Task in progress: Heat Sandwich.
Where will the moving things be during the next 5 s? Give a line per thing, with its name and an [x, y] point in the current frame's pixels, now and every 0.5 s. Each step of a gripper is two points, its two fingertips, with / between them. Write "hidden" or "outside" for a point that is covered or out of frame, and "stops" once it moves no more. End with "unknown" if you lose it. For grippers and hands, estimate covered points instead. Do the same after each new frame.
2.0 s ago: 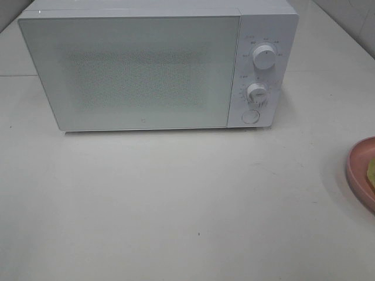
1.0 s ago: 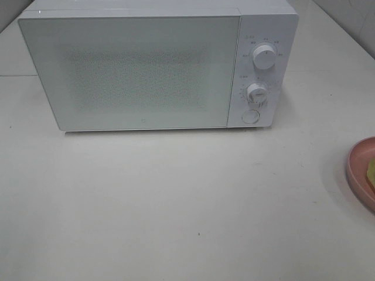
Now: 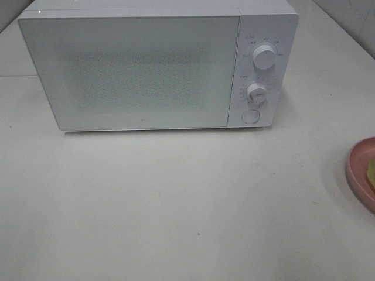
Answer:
black robot gripper: outside outside outside [347, 70]/[350, 62] [321, 82]/[325, 74] [283, 101]/[287, 93] [266, 118]/[270, 113] [259, 125]/[264, 121] [270, 117]/[272, 113] [275, 122]/[275, 117] [271, 141]/[271, 136]

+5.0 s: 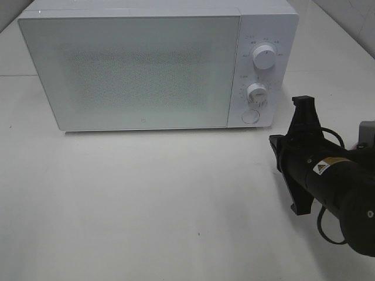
white microwave door: [136, 74] [136, 74] [136, 74] [136, 74] [136, 74] [136, 74] [136, 74] [121, 100] [87, 128] [82, 131] [77, 135]
black robot gripper: [271, 141]/[271, 136] [258, 134]/[258, 129] [253, 125]/[253, 121] [251, 118]/[251, 114] [248, 116]/[248, 111] [251, 119]/[251, 114] [248, 118]/[248, 113] [247, 118]/[247, 113] [247, 117]/[247, 112] [246, 113]/[246, 108] [246, 109]/[246, 105]

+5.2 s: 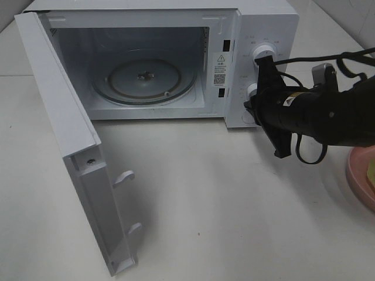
black robot gripper: [246, 107]/[246, 103] [267, 133]/[275, 126] [288, 160]/[304, 150] [309, 186]/[334, 173] [333, 184]/[360, 172] [339, 187]/[366, 175] [331, 188]/[364, 177] [332, 202]/[364, 187] [348, 199]/[358, 191] [353, 199]/[362, 191] [358, 198]/[365, 191]

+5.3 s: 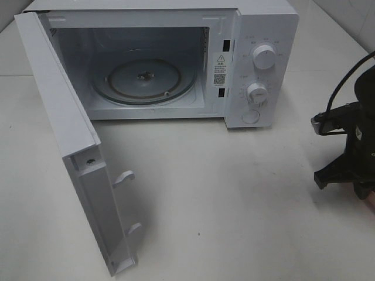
pink plate with sandwich: [374, 174] hidden hidden [374, 167] [363, 168] [319, 169] [278, 155] [251, 145] [234, 139] [220, 136] [212, 136]
black robot gripper: [361, 197]/[367, 191] [371, 190]/[373, 184] [374, 191]/[374, 185] [373, 199]/[374, 192] [349, 207]/[353, 200] [320, 213]/[322, 205] [294, 200]/[294, 191] [280, 191]/[278, 182] [273, 181]/[270, 173] [268, 172]/[264, 164] [260, 170]/[256, 163]

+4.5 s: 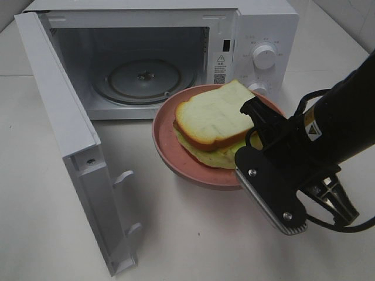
pink plate with sandwich: [220, 136] [212, 136] [196, 128] [176, 115] [157, 103] [153, 95] [149, 87] [144, 79] [140, 78] [145, 80] [144, 82]
black robot gripper: [268, 172]/[264, 164] [260, 170]/[256, 163] [239, 160]/[236, 153] [215, 144]/[212, 137] [191, 128]/[189, 121] [182, 119]/[180, 113] [173, 111]/[171, 105] [163, 102]/[162, 96] [156, 102]/[155, 96] [158, 104]/[157, 98] [157, 110]/[157, 92]

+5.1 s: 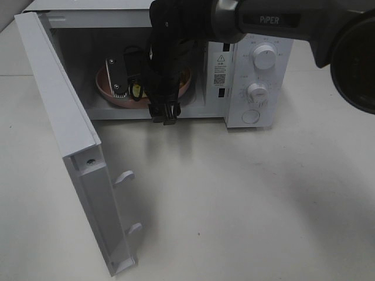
black robot gripper: [157, 111]/[157, 91] [157, 104]/[157, 82] [162, 109]/[162, 85] [178, 119]/[179, 94] [193, 129]/[195, 102] [214, 143]/[220, 116] [239, 160]/[250, 134] [286, 176]/[313, 142] [324, 185]/[366, 142] outside outside

